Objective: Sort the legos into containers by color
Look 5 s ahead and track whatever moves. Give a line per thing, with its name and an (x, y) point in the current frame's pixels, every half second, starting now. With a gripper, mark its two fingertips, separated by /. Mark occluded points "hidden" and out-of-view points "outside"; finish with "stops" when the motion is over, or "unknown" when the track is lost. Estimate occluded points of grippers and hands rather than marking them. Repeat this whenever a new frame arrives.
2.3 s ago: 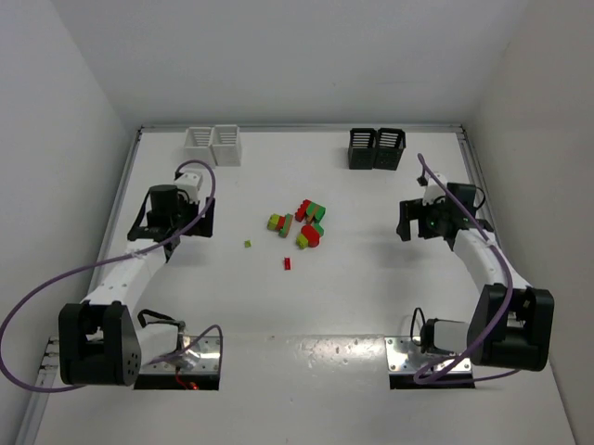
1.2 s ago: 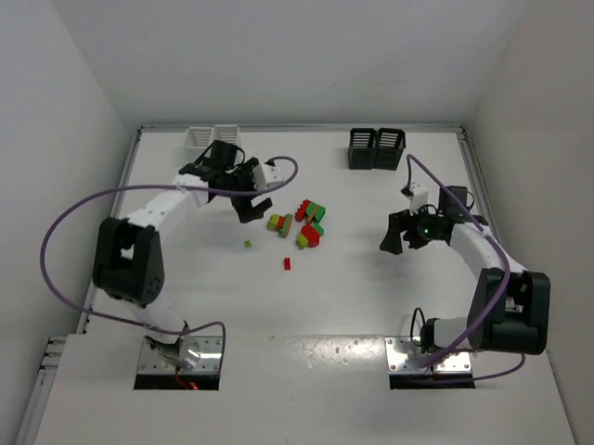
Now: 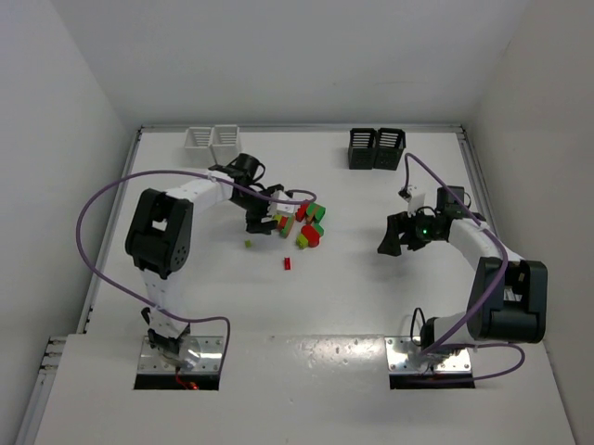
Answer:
lime green lego brick: (273, 222) hidden hidden hidden (287, 214) (289, 215) (292, 217) (293, 219) (291, 222) hidden hidden
red lego brick: (282, 222) (282, 223) (281, 225) (282, 220) (291, 212) (296, 216) (300, 218) (300, 220) (299, 223) (313, 215) (328, 212)
flat green lego plate: (286, 226) (286, 227) (285, 229) (287, 223) (298, 212) (304, 216) (307, 219) (307, 220) (307, 222) (321, 215) (335, 213)
flat brown lego plate: (289, 226) (289, 227) (288, 229) (290, 223) (302, 211) (308, 215) (311, 218) (311, 219) (311, 221) (325, 215) (340, 213)
robot's left gripper: (275, 212)/(271, 234) (278, 211)/(273, 233) (279, 222)/(275, 235) (275, 221)/(273, 231) (289, 211)/(290, 222) (295, 214)/(296, 225) (297, 218)/(298, 229) (296, 217)/(297, 228) (295, 217)/(296, 228) (273, 215)/(276, 225) (236, 152)/(244, 158)
robot's right gripper: (378, 250)/(398, 242) (378, 250)/(397, 242) (377, 251)/(396, 244) (369, 241)/(385, 238) (335, 212)/(342, 217) (308, 210)/(312, 219) (299, 208)/(302, 217) (296, 212)/(299, 218) (294, 217)/(297, 221) (307, 212)/(309, 217) (325, 208)/(329, 211)

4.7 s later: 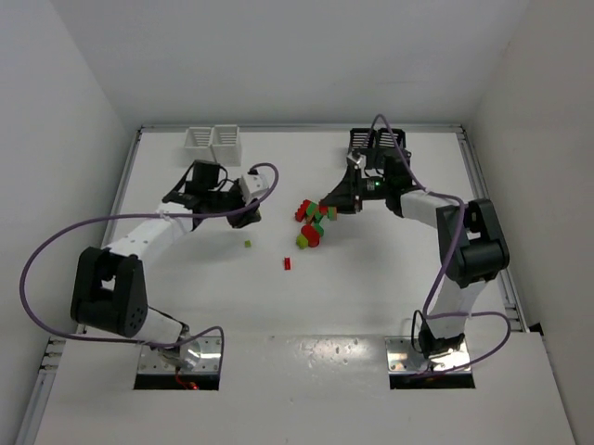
red lego brick: (323, 209) (332, 215) (337, 217) (339, 218) (330, 218) (318, 227) (312, 232) (310, 232) (308, 231) (307, 229) (304, 226)
flat green lego plate: (330, 210) (339, 216) (343, 217) (345, 217) (337, 218) (326, 226) (320, 230) (318, 231) (316, 231) stops
flat brown lego plate: (335, 210) (344, 216) (349, 217) (351, 217) (342, 218) (331, 226) (325, 230) (322, 230) (321, 230) stops
robot's left gripper: (256, 208)/(260, 218) (223, 132)/(233, 136) (214, 128)/(224, 130) (213, 133)/(225, 135) (225, 137)/(244, 144) (282, 217)/(284, 242) (299, 223)/(300, 246) (307, 222)/(310, 244) (308, 223)/(311, 238) (308, 225)/(310, 236) (304, 225)/(306, 237)
robot's right gripper: (320, 204)/(321, 209) (330, 212)/(335, 214) (336, 215)/(342, 216) (337, 215)/(343, 216) (329, 213)/(333, 215) (315, 222)/(315, 225) (307, 228)/(307, 232) stops

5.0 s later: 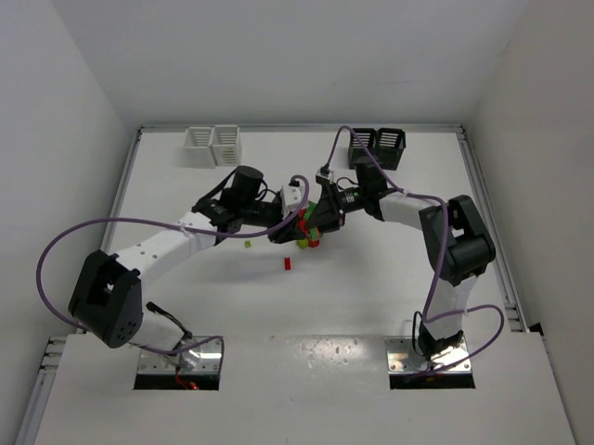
red lego brick: (303, 226) (303, 224) (269, 208) (219, 149) hidden hidden hidden hidden hidden hidden hidden
flat green lego plate: (313, 228) (313, 227) (324, 218) (331, 213) (335, 214) (335, 214) (335, 213) (326, 204) (320, 204) stops
flat brown lego plate: (317, 227) (317, 226) (328, 217) (335, 214) (339, 216) (340, 216) (340, 215) (330, 206) (325, 205) stops
robot's left gripper: (304, 225)/(306, 237) (303, 225)/(305, 236) (267, 212)/(271, 222) (193, 129)/(203, 133) (191, 134)/(201, 136) (190, 132)/(200, 133) (188, 131)/(214, 135) (278, 190)/(284, 199) (303, 210)/(306, 214) (314, 205)/(315, 206) (314, 210)/(316, 212)
robot's right gripper: (305, 226)/(306, 232) (307, 225)/(307, 230) (324, 213)/(324, 218) (327, 213)/(329, 216) (331, 214)/(334, 217) (331, 215)/(334, 218) (331, 214)/(335, 217) (321, 202)/(322, 206) (316, 203)/(316, 208) stops

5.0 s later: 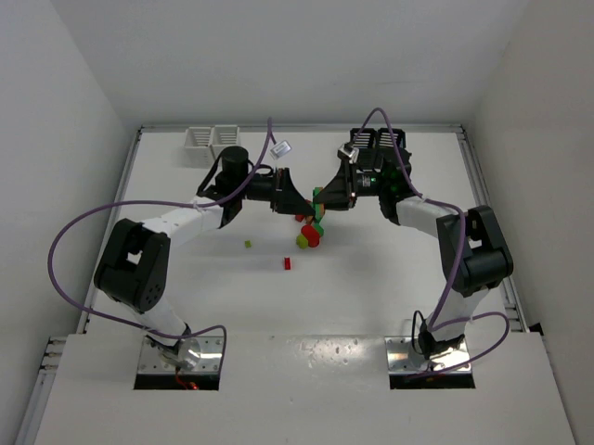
robot's left gripper: (314, 210)/(316, 212) (317, 213)/(319, 214) (317, 214)/(318, 214) (315, 213)/(317, 212) (314, 213)/(316, 211) (313, 214)/(316, 214) (311, 211)/(314, 210) (309, 214)/(312, 212) (304, 219)/(308, 215) (297, 216)/(300, 209) (298, 214)/(300, 205)

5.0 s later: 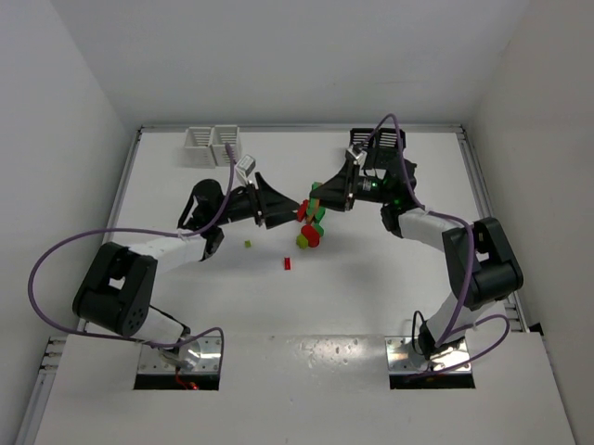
robot's right gripper: (310, 194)/(309, 199) (305, 197)/(305, 203) (300, 201)/(300, 207) (300, 200)/(300, 206) (299, 200)/(299, 206) (299, 199)/(299, 205) (299, 199)/(299, 205) (299, 199)/(299, 205) (300, 200)/(300, 206) (300, 199)/(300, 205) (301, 201)/(303, 214)

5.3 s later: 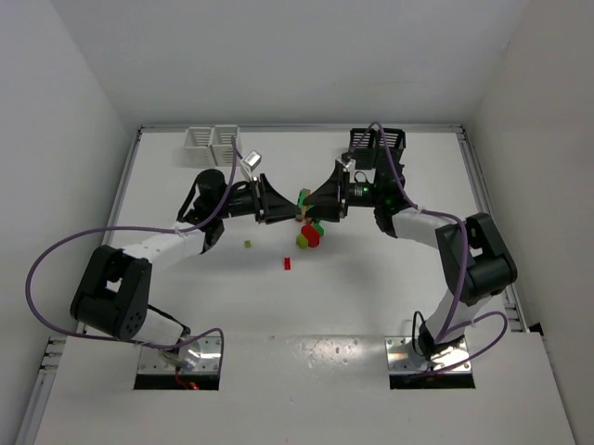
flat green lego plate: (301, 202) (301, 202) (301, 202) (301, 201) (279, 191) (268, 142) (290, 146) (300, 149) stops
flat brown lego plate: (305, 204) (305, 203) (305, 203) (305, 203) (307, 206) (325, 194) (365, 158) (389, 148) (398, 130) hidden hidden
robot's left gripper: (299, 212)/(300, 209) (299, 212)/(301, 208) (299, 212)/(301, 208) (299, 211)/(300, 207) (278, 201)/(280, 196) (266, 159)/(270, 157) (279, 156)/(286, 156) (292, 158)/(300, 160) (292, 158)/(300, 161) (293, 160)/(301, 162) (295, 162)/(303, 164)
robot's right gripper: (303, 201)/(305, 213) (304, 201)/(304, 210) (303, 201)/(303, 208) (302, 202)/(302, 207) (305, 205)/(305, 209) (321, 196)/(323, 200) (359, 160)/(366, 161) (389, 146)/(397, 148) (397, 121)/(405, 123) (394, 125)/(402, 127) (385, 125)/(400, 127)

